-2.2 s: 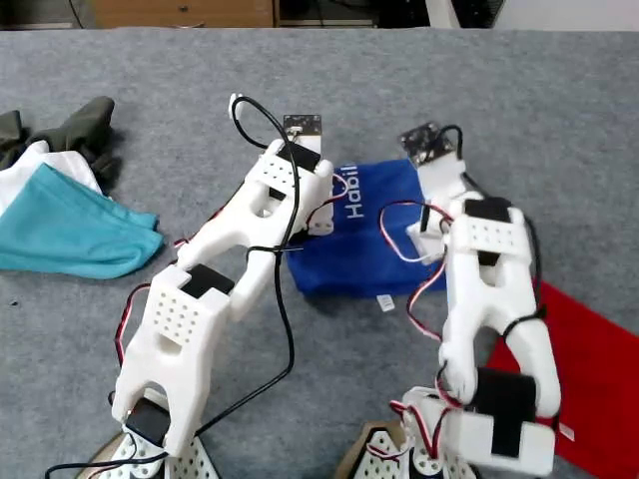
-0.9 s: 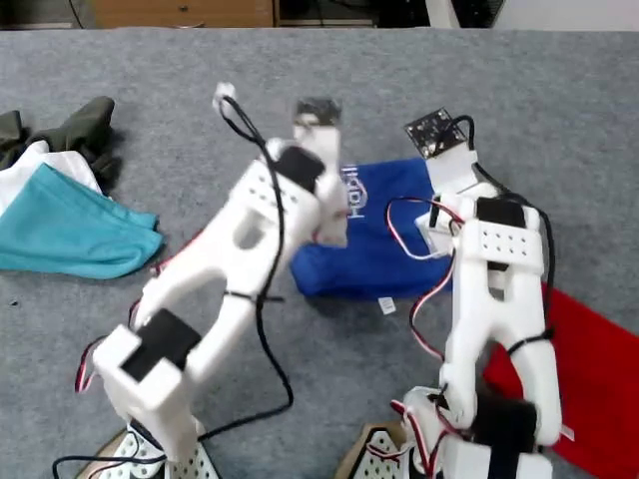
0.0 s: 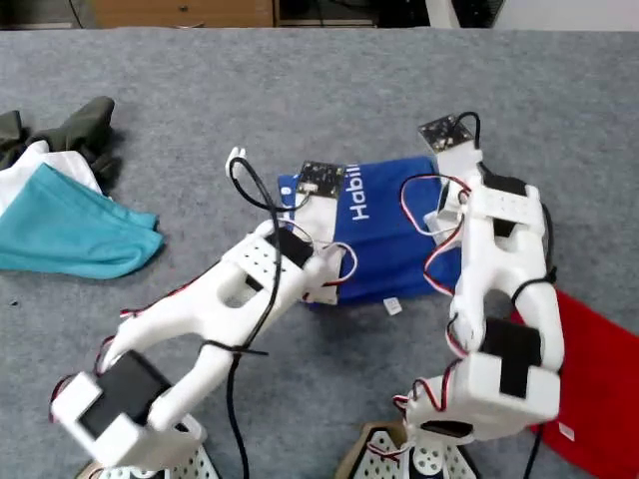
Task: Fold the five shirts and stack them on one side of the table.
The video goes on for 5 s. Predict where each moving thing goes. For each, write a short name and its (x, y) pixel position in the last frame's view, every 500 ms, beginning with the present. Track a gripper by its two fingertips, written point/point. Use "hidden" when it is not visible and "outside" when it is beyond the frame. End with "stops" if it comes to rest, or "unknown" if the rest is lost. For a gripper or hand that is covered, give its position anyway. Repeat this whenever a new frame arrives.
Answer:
left gripper: (313, 283)/(300, 281) (302, 261)/(288, 260) (290, 238)/(276, 238) (279, 216)/(264, 217) (279, 216)/(264, 217) (273, 212)/(258, 214) (259, 202)/(245, 206) (249, 196)/(235, 201) stops
right gripper: (454, 239)/(466, 237) (456, 246)/(468, 243) (458, 253)/(470, 250) (459, 260)/(471, 256) (463, 262)/(475, 258) (468, 260)/(480, 257) (474, 255)/(487, 252) (481, 247)/(495, 247) (467, 245)/(485, 251) (447, 245)/(470, 256) (436, 246)/(460, 260)

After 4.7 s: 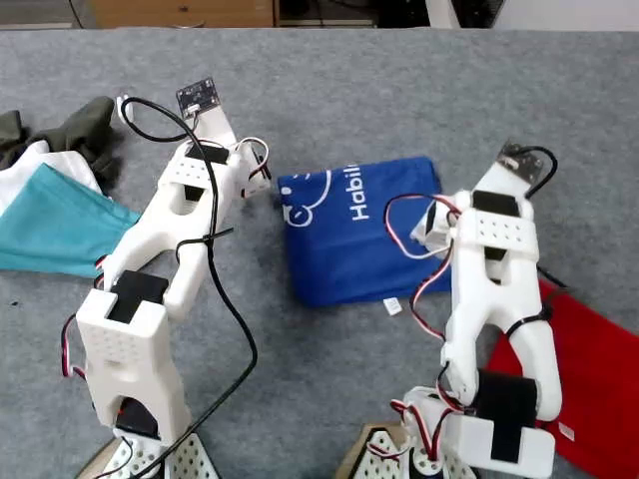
blue printed shirt: (369, 233) (369, 232) (369, 232) (364, 227) (360, 222) (364, 223) (359, 218) (356, 210) (355, 203) stops
red shirt: (575, 377) (575, 377) (575, 377) (570, 369) (562, 358) stops
left gripper: (247, 196)/(234, 201) (247, 196)/(234, 201) (247, 196)/(234, 201) (247, 196)/(234, 201) (247, 196)/(234, 201) (247, 196)/(234, 201) (247, 196)/(234, 201) (247, 196)/(234, 201) (247, 195)/(233, 200) (247, 195)/(233, 200) (273, 167)/(252, 174)
right gripper: (439, 245)/(464, 258) (434, 247)/(458, 261) (429, 249)/(451, 263) (428, 250)/(445, 261) (436, 246)/(445, 253) (449, 226)/(458, 232) (432, 206)/(441, 211) (415, 176)/(425, 181) (401, 156)/(412, 160) (401, 175)/(414, 179) (409, 195)/(427, 201)

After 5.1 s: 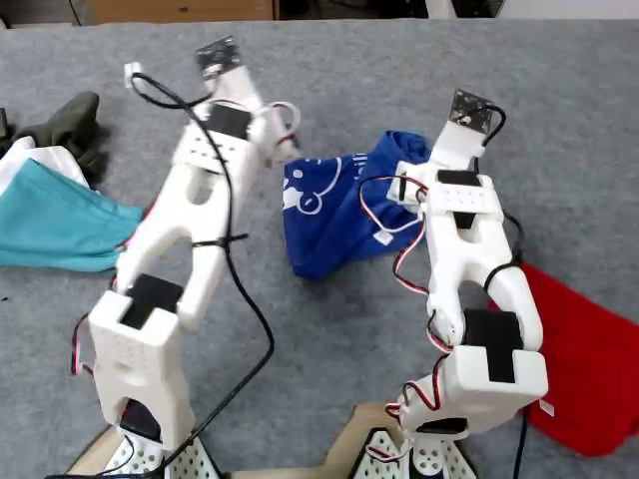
blue printed shirt: (357, 204) (355, 204) (350, 200) (348, 201) (347, 201) (345, 200) (343, 199) (344, 198) (356, 198) (406, 212) (508, 272)
left gripper: (282, 158)/(259, 166) (287, 174)/(274, 179) (270, 170)/(260, 174) (264, 166)/(254, 171) (263, 165)/(253, 170) (263, 165)/(253, 170) (263, 165)/(253, 170) (265, 161)/(253, 167) (275, 143)/(255, 152) (259, 121)/(235, 132) (208, 100)/(185, 112)
right gripper: (411, 200)/(431, 206) (411, 200)/(431, 206) (411, 200)/(431, 206) (416, 216)/(438, 221) (413, 217)/(434, 222) (410, 214)/(429, 218) (412, 212)/(426, 214) (416, 207)/(426, 209) (430, 195)/(440, 198) (480, 200)/(489, 205) (589, 269)/(596, 276)

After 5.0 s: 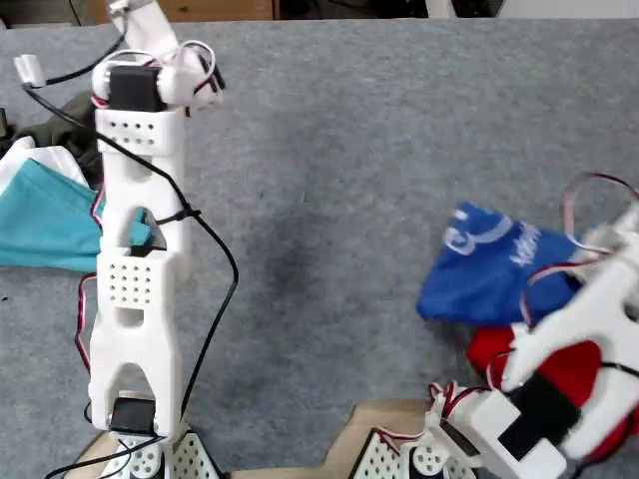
blue printed shirt: (508, 272) (549, 325) (575, 360) (579, 368) stops
left gripper: (208, 100)/(185, 112) (171, 97)/(149, 109) (137, 139)/(116, 150) (106, 248)/(87, 257) (96, 346)/(80, 351) (102, 365)/(88, 370) stops
right gripper: (589, 269)/(596, 276) (617, 352)/(622, 360) (611, 386)/(619, 394) (558, 347)/(576, 353) (496, 309)/(519, 310) (449, 303)/(471, 299) (385, 293)/(404, 284) (315, 260)/(332, 247) (213, 234)/(227, 217) (141, 236)/(152, 218) (138, 240)/(145, 226)

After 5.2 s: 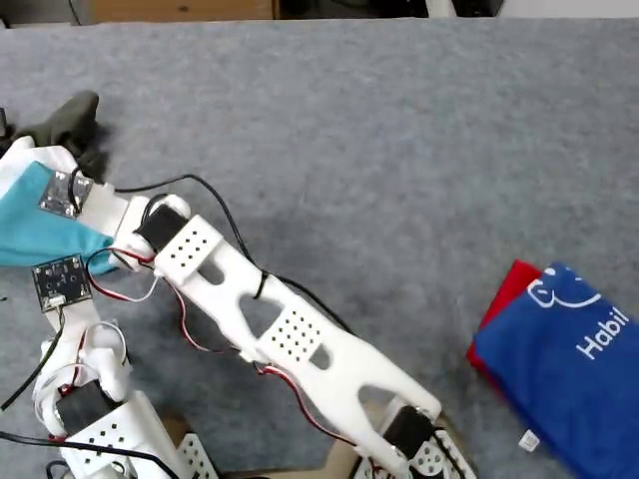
teal shirt: (62, 226) (61, 223) (61, 223) (61, 223) (62, 223) (82, 214) (142, 202) (237, 203) (290, 209) stops
white shirt: (33, 171) (33, 171) (33, 171) (33, 171) (33, 171) (39, 174) (67, 180) (101, 186) stops
right gripper: (137, 242)/(143, 230) (185, 202)/(192, 193) (204, 194)/(218, 180) (156, 224)/(172, 203) (137, 236)/(147, 223) (181, 210)/(188, 203) (276, 168)/(284, 163) (396, 169)/(403, 164) (450, 213)/(456, 207) (446, 225)/(452, 219) (442, 235)/(448, 229)

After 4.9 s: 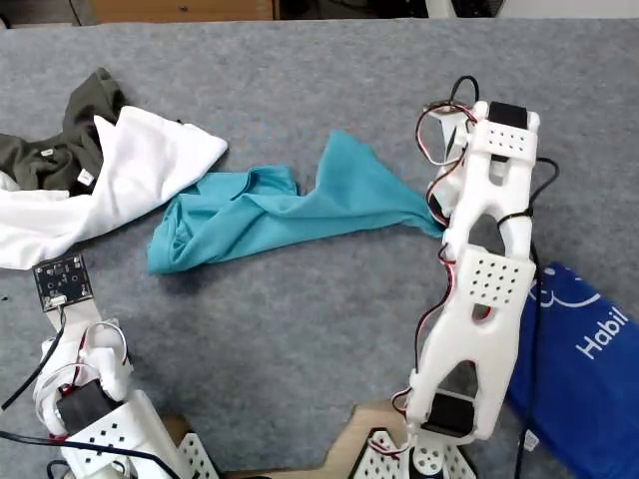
teal shirt: (288, 209) (290, 209) (300, 210) (300, 210) (300, 210) (302, 210) (306, 211) stops
right gripper: (442, 235)/(448, 229) (445, 239)/(451, 233) (459, 246)/(465, 240) (456, 246)/(462, 241) (456, 246)/(462, 241) (463, 243)/(469, 237) (468, 240)/(474, 234) (459, 245)/(465, 239) stops

